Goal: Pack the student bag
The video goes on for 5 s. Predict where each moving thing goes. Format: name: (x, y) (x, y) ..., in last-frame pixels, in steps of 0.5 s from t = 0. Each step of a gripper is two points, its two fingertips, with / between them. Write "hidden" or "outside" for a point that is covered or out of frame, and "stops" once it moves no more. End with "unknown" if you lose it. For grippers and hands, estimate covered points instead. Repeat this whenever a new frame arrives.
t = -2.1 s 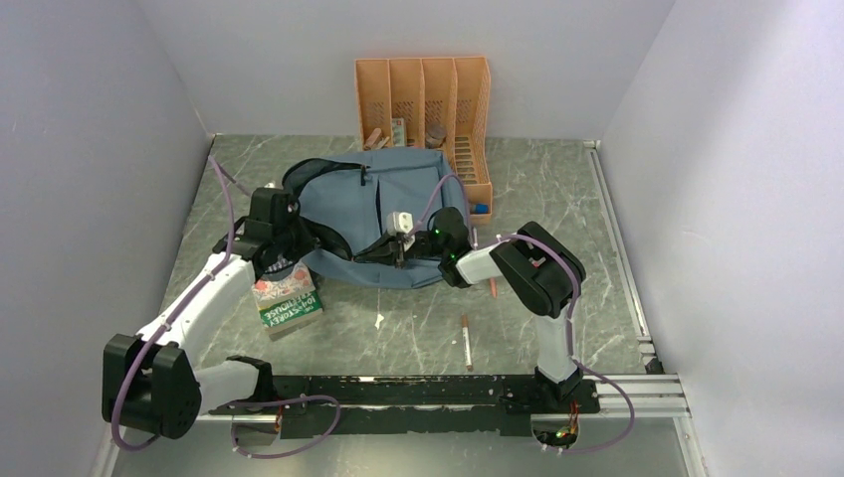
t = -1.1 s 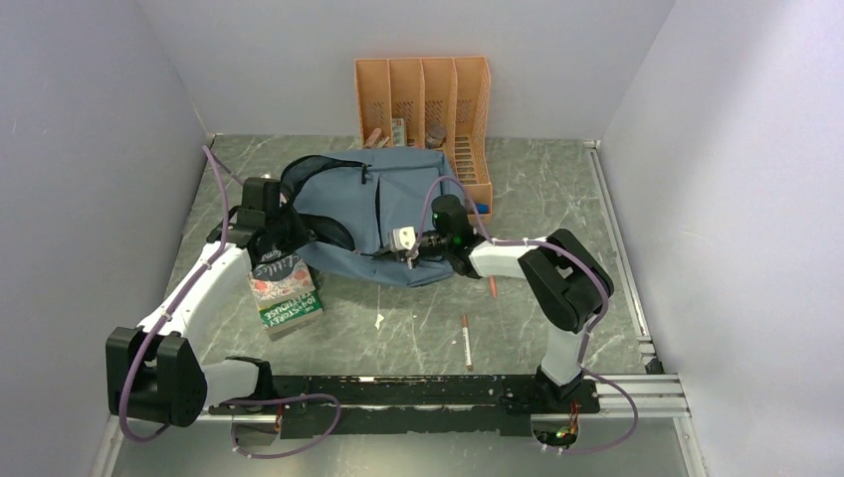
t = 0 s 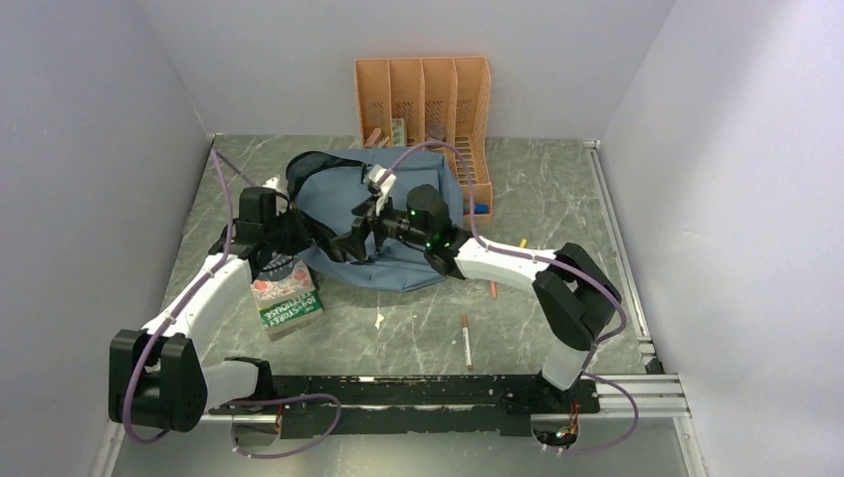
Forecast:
robot's right gripper: (333, 240)/(352, 212) (330, 256)/(348, 234) (326, 231)/(335, 220) (341, 221)/(342, 220) (366, 211)/(367, 211) (340, 241)/(348, 230) (363, 269)/(365, 257) (361, 260)/(358, 249) (366, 271)/(362, 262) (364, 279)/(359, 268) (361, 281)/(358, 276)

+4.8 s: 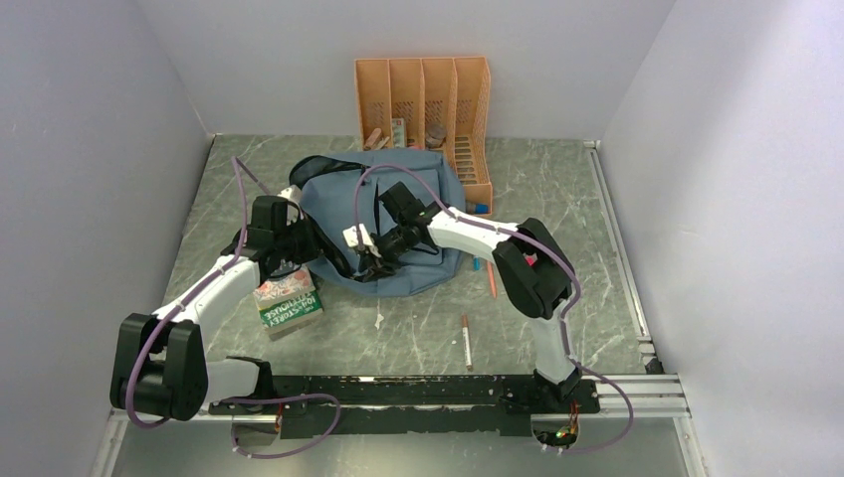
robot's right gripper: (363, 283)/(358, 274) (361, 276)/(361, 276) (365, 268)/(365, 268) (357, 279)/(357, 278) (357, 279)/(357, 277) (358, 279)/(358, 275) (361, 275)/(361, 275) (375, 272)/(375, 272) (366, 274)/(366, 274) (332, 264)/(332, 264) (348, 268)/(348, 268)

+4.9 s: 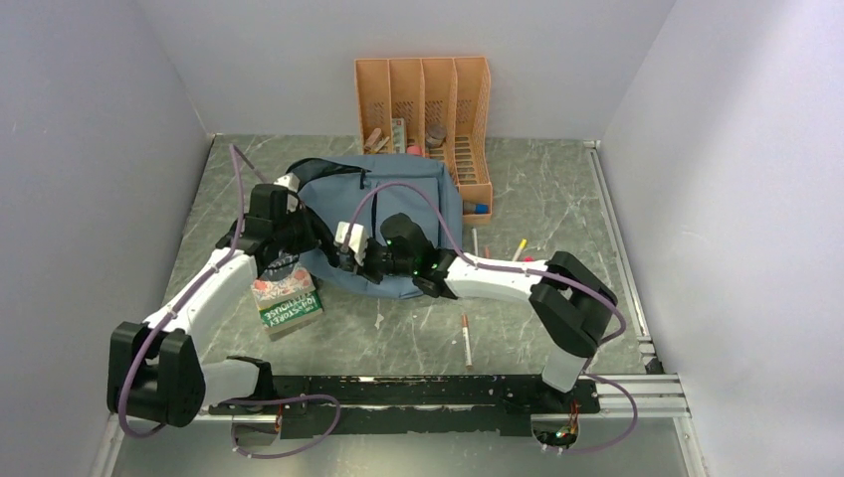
robot's left gripper: (324, 239)/(324, 239) (309, 239)/(309, 239) (311, 245)/(311, 245) (313, 249)/(313, 249) (313, 250)/(313, 250) (313, 252)/(313, 252) (313, 251)/(313, 251) (306, 223)/(323, 217) (313, 206)/(342, 192) (322, 197)/(348, 179) (341, 192)/(342, 192)
robot's right gripper: (343, 266)/(343, 266) (358, 267)/(358, 267) (342, 257)/(350, 244) (320, 247)/(333, 233) (309, 252)/(324, 235) (319, 257)/(324, 250) (354, 243)/(354, 243) (383, 255)/(383, 255) (376, 252)/(376, 252) (371, 257)/(372, 257) (364, 258)/(373, 254)

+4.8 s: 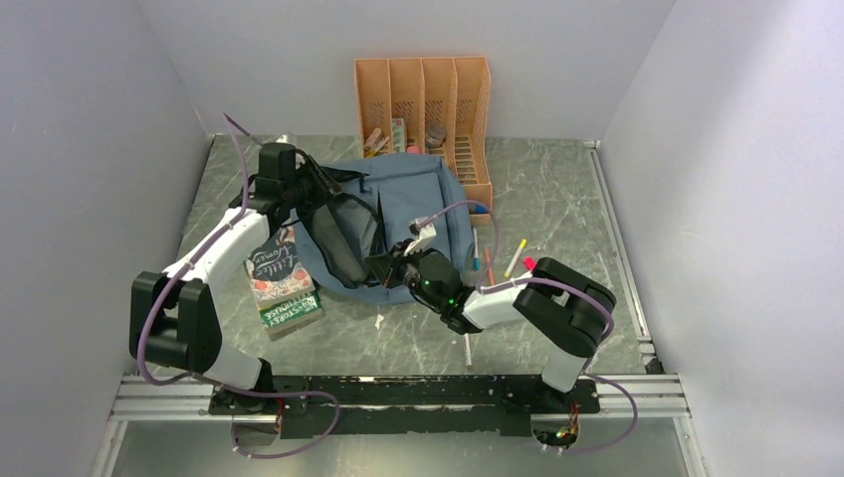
robot's left gripper: (336, 195)/(344, 189) (345, 184)/(345, 184) (351, 180)/(351, 180) (333, 180)/(354, 172) (299, 206)/(327, 195) (295, 213)/(323, 203) (309, 205)/(335, 197) (290, 206)/(319, 196) (264, 220)/(297, 203) (223, 264)/(252, 240) (237, 284)/(260, 263)
robot's right gripper: (367, 257)/(369, 257) (349, 231)/(372, 221) (349, 208)/(369, 198) (364, 214)/(364, 214) (408, 232)/(408, 232) (418, 233)/(428, 235) (417, 226)/(439, 227) (412, 185)/(448, 185) (364, 194)/(394, 186) (318, 257)/(341, 243) (294, 281)/(315, 276)

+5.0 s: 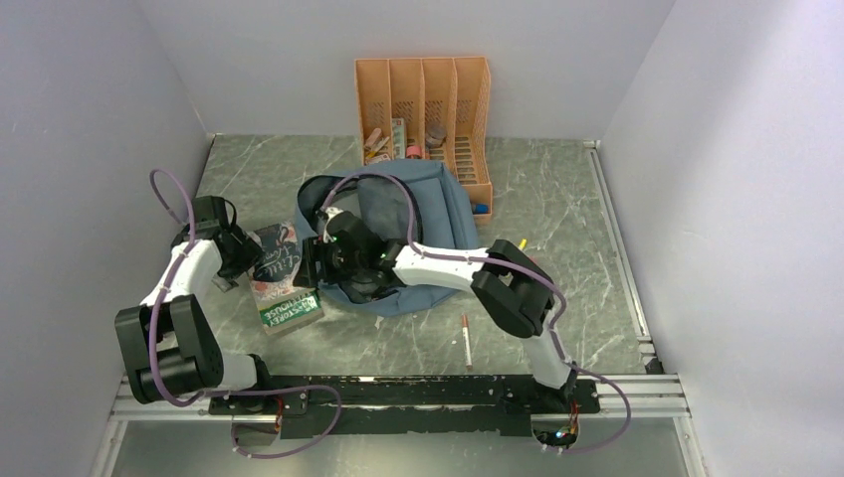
floral Little Women book: (276, 265) (276, 265) (276, 265) (276, 264) (276, 262) (276, 261) (276, 261) (276, 261) (276, 261) (275, 258) (279, 246)
robot's left gripper: (238, 283)/(260, 263) (249, 272)/(253, 267) (250, 270)/(250, 270) (251, 270)/(251, 270) (251, 268)/(251, 268) (251, 267)/(252, 267) (251, 265)/(251, 265) (251, 264)/(251, 264) (251, 264)/(251, 264) (250, 263)/(250, 263) (236, 262)/(255, 245)
robot's right gripper: (294, 283)/(315, 279) (289, 283)/(315, 280) (289, 285)/(317, 284) (292, 283)/(312, 283) (293, 278)/(311, 278) (299, 275)/(310, 277) (297, 274)/(307, 276) (296, 273)/(307, 275) (296, 272)/(306, 274) (291, 273)/(299, 275) (289, 269)/(294, 269)

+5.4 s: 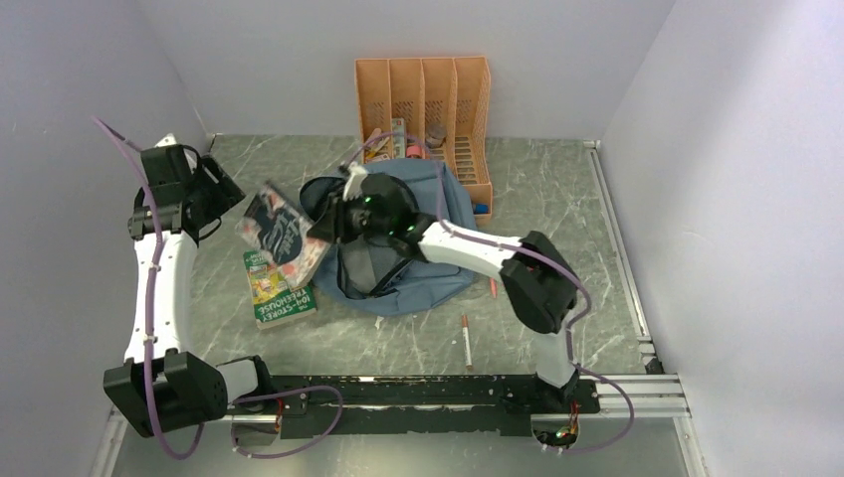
floral Little Women book: (283, 235) (360, 181) (371, 161) (372, 145) (372, 138) (376, 141) (377, 144) (378, 141) (369, 134) (340, 155) (318, 179)
robot's left gripper: (218, 209)/(243, 192) (283, 190)/(308, 177) (324, 192)/(341, 175) (359, 193)/(372, 175) (377, 184)/(389, 166) (377, 180)/(390, 162) (380, 169)/(391, 152) (381, 163)/(385, 156) (372, 159)/(376, 156) (343, 168)/(349, 166) (305, 215)/(313, 214)
robot's right gripper: (309, 233)/(315, 231) (378, 187)/(383, 190) (394, 166)/(396, 172) (396, 152)/(396, 159) (394, 152)/(393, 159) (394, 159)/(393, 166) (396, 160)/(396, 167) (396, 162)/(396, 169) (397, 160)/(399, 180) (396, 170)/(420, 179) (391, 210)/(419, 208)

